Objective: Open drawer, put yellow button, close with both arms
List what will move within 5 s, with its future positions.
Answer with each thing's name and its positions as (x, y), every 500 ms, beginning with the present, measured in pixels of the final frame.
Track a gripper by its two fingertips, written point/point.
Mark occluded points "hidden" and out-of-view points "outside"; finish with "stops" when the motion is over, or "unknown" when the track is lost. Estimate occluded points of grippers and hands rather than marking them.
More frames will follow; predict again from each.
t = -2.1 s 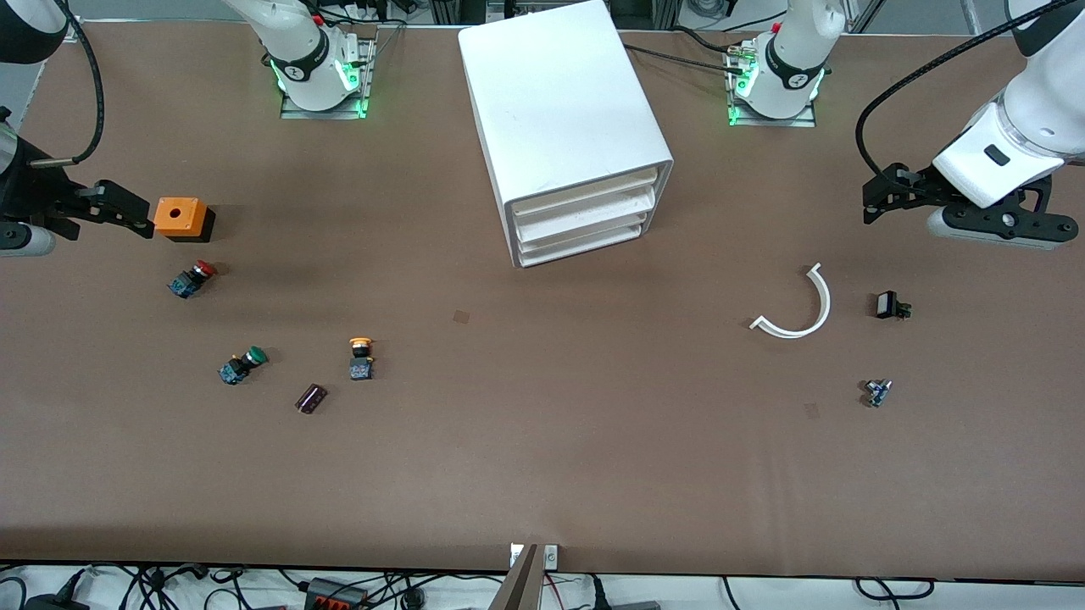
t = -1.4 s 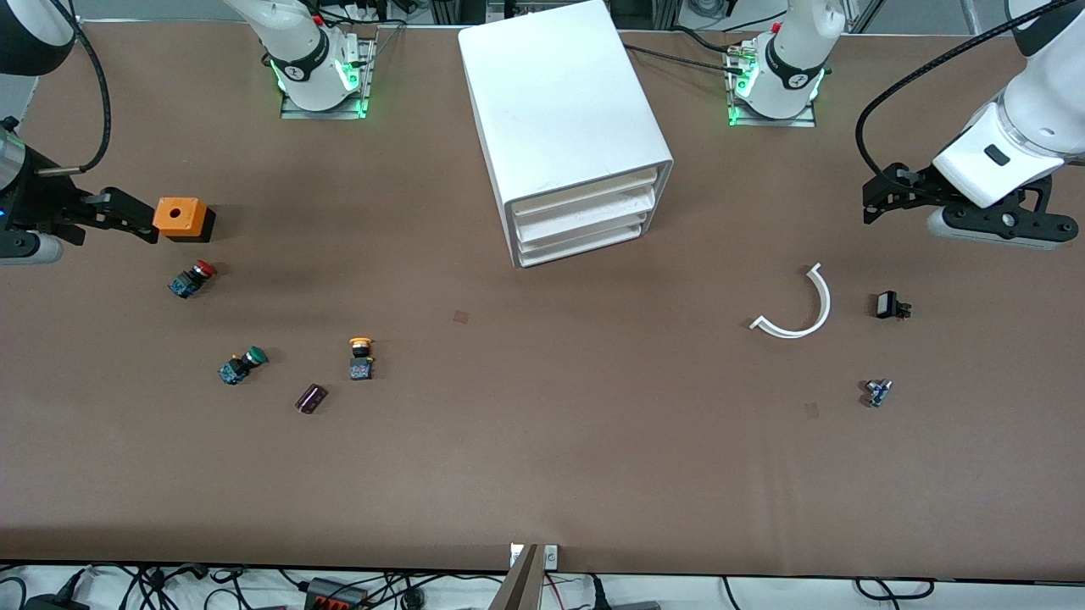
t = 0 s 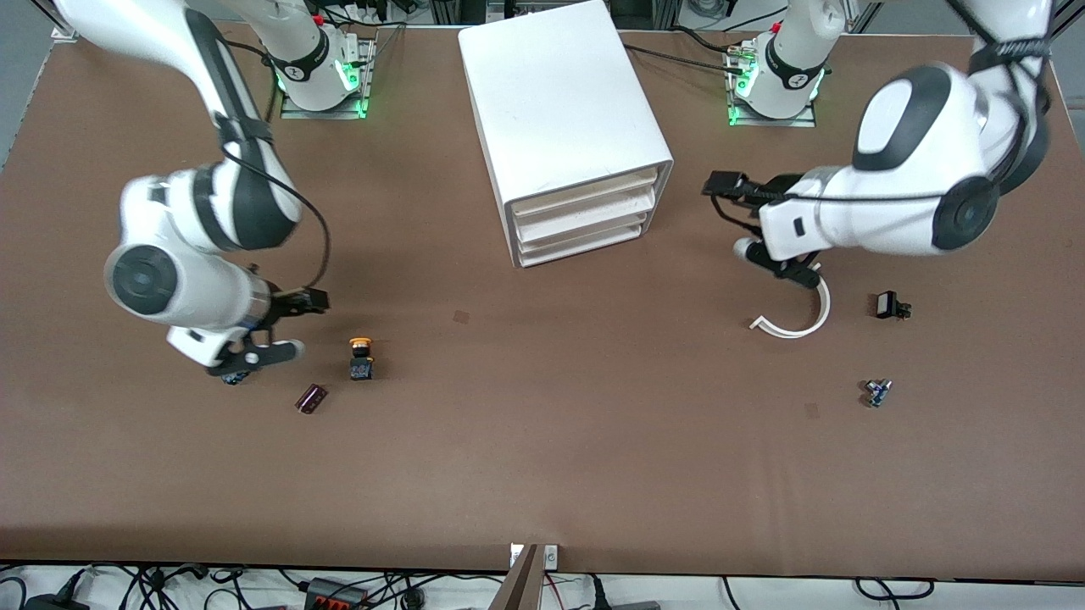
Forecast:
yellow push button: (361, 358) (361, 358) (361, 358) (361, 358) (359, 367) (356, 372) (395, 342) (491, 281) (555, 245) (580, 238) (596, 235)
white cabinet drawer: (568, 132) (568, 132) (568, 132) (568, 132) (569, 136) (577, 165) (592, 204) (597, 217) stops
robot's left gripper: (706, 187)/(750, 209) (653, 226)/(675, 258) (615, 200)/(623, 226) (609, 180)/(615, 203) (609, 185)/(610, 190) (619, 217)/(620, 223) (635, 267)/(635, 273) (650, 276)/(655, 299) (696, 255)/(722, 286) (747, 267)/(794, 289) (771, 286)/(824, 308)
robot's right gripper: (265, 319)/(316, 308) (316, 344)/(362, 333) (330, 359)/(373, 350) (342, 359)/(378, 353) (348, 371)/(368, 367) (347, 380)/(369, 375) (391, 346)/(415, 340) (476, 286)/(501, 281) (547, 240)/(572, 236) (581, 230)/(605, 228) (583, 233)/(606, 231)

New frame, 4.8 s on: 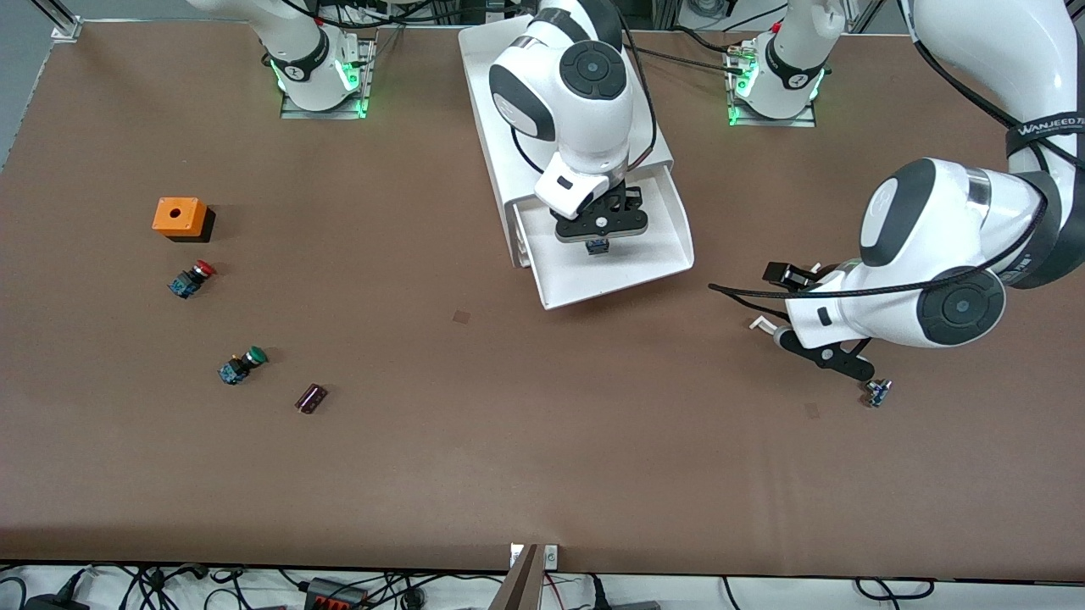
yellow push button: (597, 234) (595, 238) (594, 237) (594, 235) (590, 226) (585, 215) (581, 204) hidden hidden hidden hidden
white cabinet drawer: (597, 217) (597, 217) (597, 217) (597, 217) (594, 209) (589, 198) (584, 187) (575, 156) (570, 139) stops
robot's left gripper: (773, 278)/(826, 300) (770, 290)/(824, 308) (764, 293)/(820, 304) (695, 316)/(750, 311) (625, 325)/(676, 317) (603, 308)/(653, 300) (585, 272)/(634, 265) (571, 236)/(620, 230) (569, 221)/(616, 214) (568, 215)/(616, 208) (590, 236)/(640, 230)
robot's right gripper: (584, 232)/(607, 229) (578, 235)/(608, 232) (563, 232)/(618, 228) (442, 296)/(502, 299) (329, 346)/(389, 351) (195, 339)/(259, 342) (115, 326)/(182, 328) (39, 279)/(108, 283) (69, 251)/(137, 253) (82, 227)/(149, 227) (85, 219)/(151, 219)

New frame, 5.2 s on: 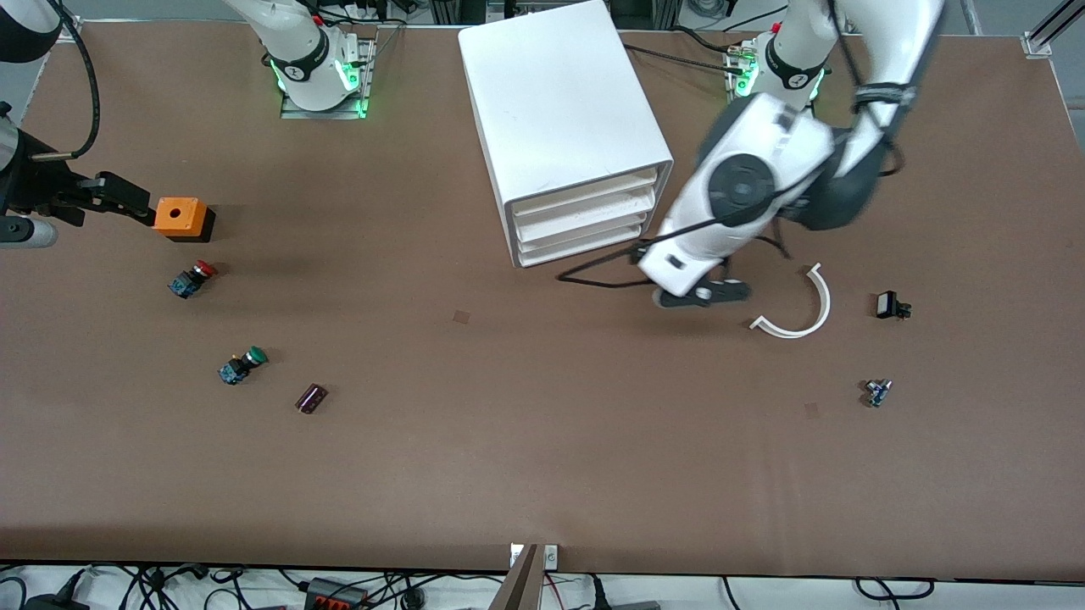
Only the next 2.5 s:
robot's left gripper: (645, 259)/(698, 254) (774, 261)/(836, 262) (864, 242)/(932, 249) (876, 238)/(941, 245) (875, 236)/(940, 244) (876, 221)/(940, 229)

